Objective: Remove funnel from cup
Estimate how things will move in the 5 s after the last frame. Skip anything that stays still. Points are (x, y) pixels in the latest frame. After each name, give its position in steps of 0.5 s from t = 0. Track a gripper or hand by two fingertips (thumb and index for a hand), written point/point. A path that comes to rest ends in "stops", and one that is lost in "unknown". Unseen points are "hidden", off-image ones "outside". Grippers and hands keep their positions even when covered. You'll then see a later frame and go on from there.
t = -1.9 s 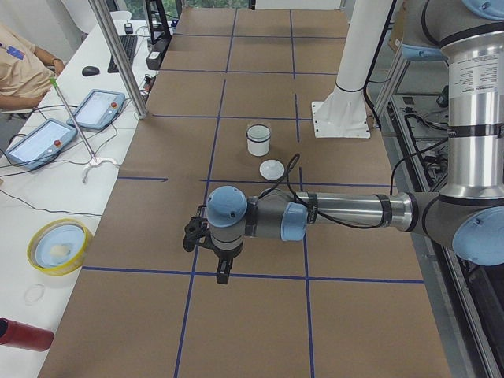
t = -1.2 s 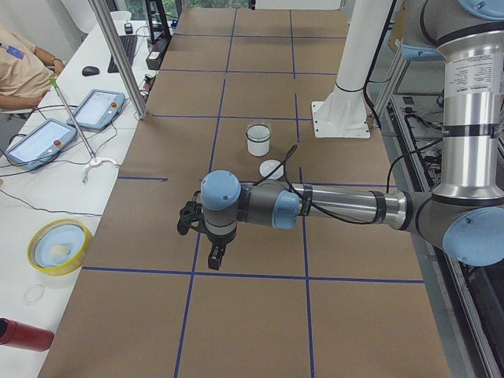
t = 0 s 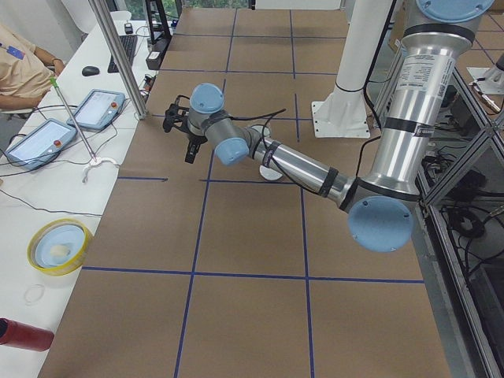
clear glass funnel: (258, 131) (258, 131) (258, 131) (258, 131) (258, 131) (258, 131) (259, 131) (259, 130) (259, 130) (253, 117) (238, 108)
robot's left gripper: (190, 160)/(198, 138) (220, 135)/(222, 116) (240, 124)/(239, 108) (253, 128)/(252, 115) (256, 128)/(256, 121) (258, 126)/(257, 123) (258, 125)/(258, 123) (259, 125)/(259, 123) (261, 123)/(261, 122) (262, 106)/(262, 106) (236, 96)/(236, 95)

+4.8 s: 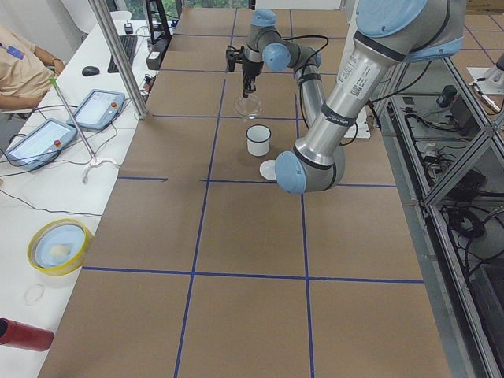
clear glass funnel: (248, 107) (215, 109) (199, 125) (185, 142) (180, 148) stops
robot's left gripper: (246, 97)/(246, 97) (211, 96)/(210, 96) (183, 120)/(182, 119) (177, 135)/(176, 134) (177, 141)/(175, 137) (179, 140)/(174, 128) (196, 130)/(191, 114) (225, 127)/(223, 113) (252, 143)/(251, 130) (261, 159)/(261, 144) (263, 168)/(263, 155)

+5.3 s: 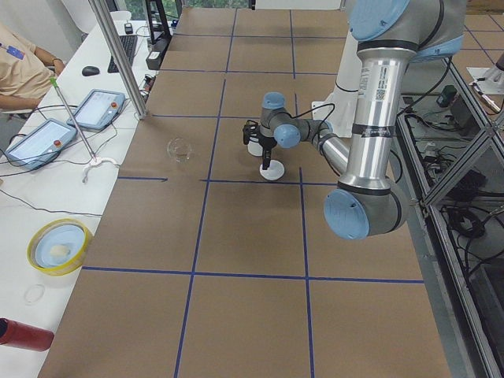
white round lid: (272, 169) (272, 169) (272, 169) (272, 169) (272, 169) (272, 169) (272, 169) (272, 169) (271, 158) (271, 147) (268, 138)
robot's left gripper: (265, 169)/(266, 156) (269, 173)/(270, 160) (274, 173)/(274, 160) (275, 172)/(275, 161) (275, 171)/(275, 161) (275, 170)/(274, 160) (274, 170)/(274, 160) (273, 169)/(273, 161) (273, 168)/(273, 162) (270, 156)/(270, 150) (268, 128)/(268, 122)

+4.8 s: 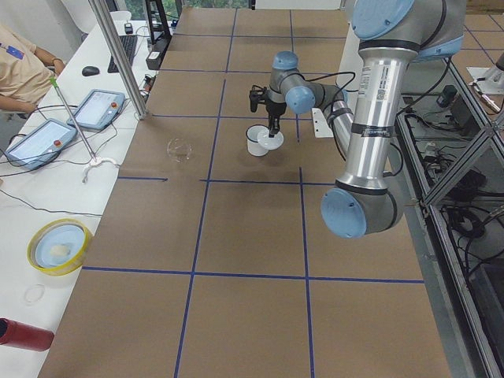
white round lid: (270, 139) (263, 133) (257, 129) stops
robot's left gripper: (271, 137)/(271, 130) (262, 125)/(262, 120) (258, 128)/(258, 122) (258, 129)/(258, 123) (258, 129)/(258, 124) (259, 130)/(258, 124) (260, 130)/(260, 124) (261, 130)/(260, 124) (261, 132)/(260, 118) (251, 130)/(253, 115) (220, 160)/(227, 142)

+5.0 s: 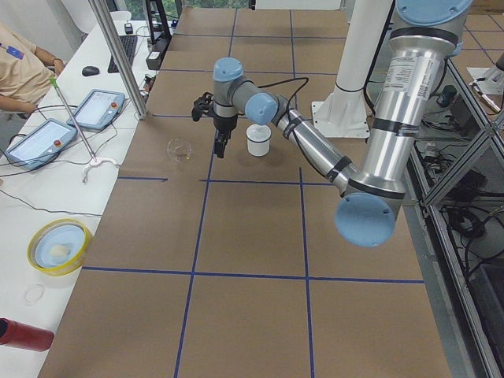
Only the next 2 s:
hand of seated person on the right: (57, 71)/(59, 76) (57, 71)/(59, 76) (57, 71)/(59, 76) (57, 71)/(59, 76) (19, 38)/(20, 32)
robot's left gripper: (220, 159)/(228, 141) (209, 240)/(219, 216) (222, 277)/(229, 248) stops

